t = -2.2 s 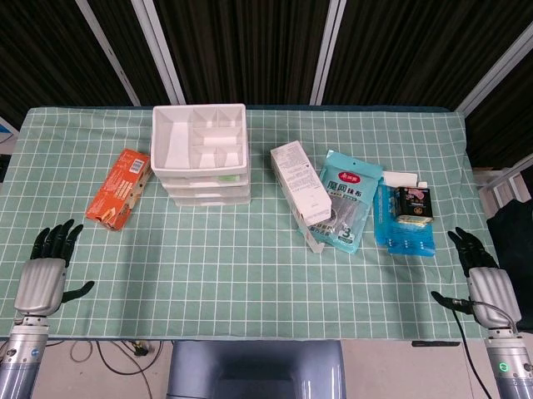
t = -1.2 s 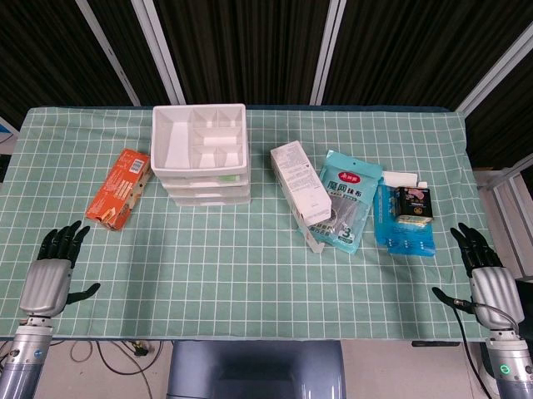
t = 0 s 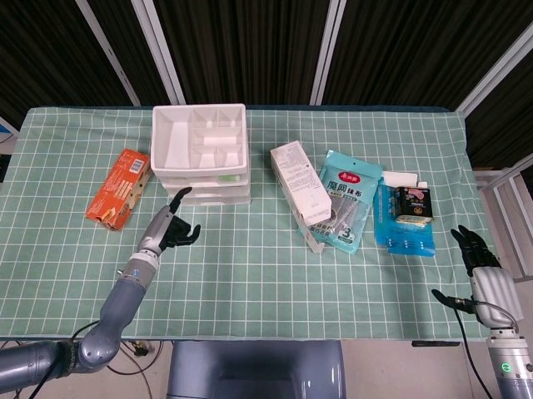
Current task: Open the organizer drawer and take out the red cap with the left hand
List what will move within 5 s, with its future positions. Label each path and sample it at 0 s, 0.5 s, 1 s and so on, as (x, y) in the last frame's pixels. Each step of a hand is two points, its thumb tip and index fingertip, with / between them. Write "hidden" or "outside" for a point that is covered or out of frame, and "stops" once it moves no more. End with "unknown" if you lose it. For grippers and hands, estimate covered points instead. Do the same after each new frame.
red cap: hidden hidden hidden hidden (209, 176) (209, 182) (208, 184) (208, 184) (208, 184) (209, 185) (212, 194)
clear plastic drawer: (205, 167) (205, 167) (205, 167) (206, 167) (207, 167) (207, 174) (207, 176) (207, 176) (207, 176) (207, 177) (209, 185)
left hand: (198, 226)/(190, 189) (209, 216)/(201, 183) (219, 215)/(211, 182) (223, 215)/(217, 184) (227, 215)/(222, 185) (228, 224)/(224, 194) (220, 231)/(220, 200) (199, 224)/(202, 192) (180, 216)/(184, 185) (176, 218)/(181, 192) (179, 225)/(185, 205)

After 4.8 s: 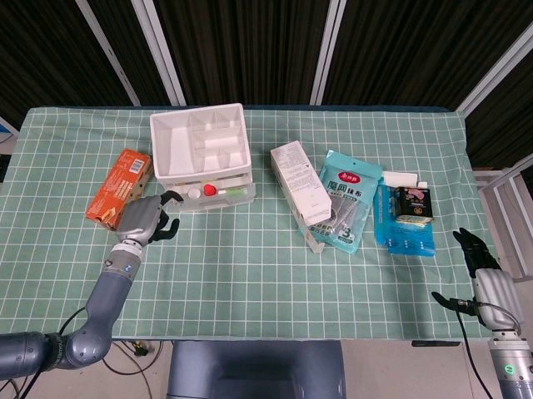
red cap: (210, 190) (215, 201) (217, 206) (225, 214) stops
clear plastic drawer: (208, 181) (210, 190) (212, 196) (217, 204) stops
left hand: (177, 220)/(182, 200) (183, 232)/(190, 213) (187, 239)/(194, 220) (196, 247)/(205, 229) (202, 252)/(212, 232) (203, 230)/(215, 198) (207, 210)/(228, 182) (217, 220)/(239, 196) (219, 219)/(236, 203) (221, 220)/(234, 209) (222, 221)/(233, 211)

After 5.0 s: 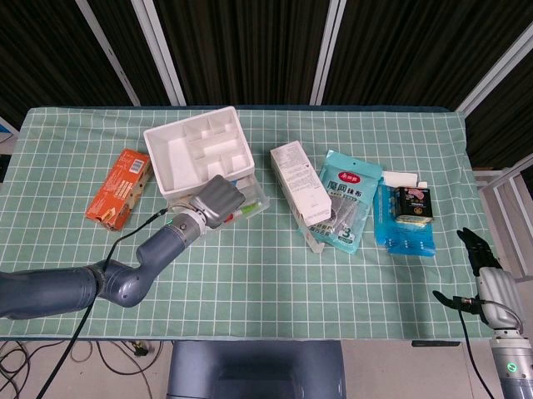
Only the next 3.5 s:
red cap: (227, 216) (226, 212) (224, 199) (160, 231) (136, 260) (159, 271) (164, 271) (165, 271)
left hand: (222, 221)/(233, 211) (221, 217)/(232, 206) (217, 205)/(230, 191) (154, 238)/(164, 223) (131, 267)/(139, 253) (154, 276)/(163, 259) (155, 270)/(167, 239) (110, 278)/(109, 226)

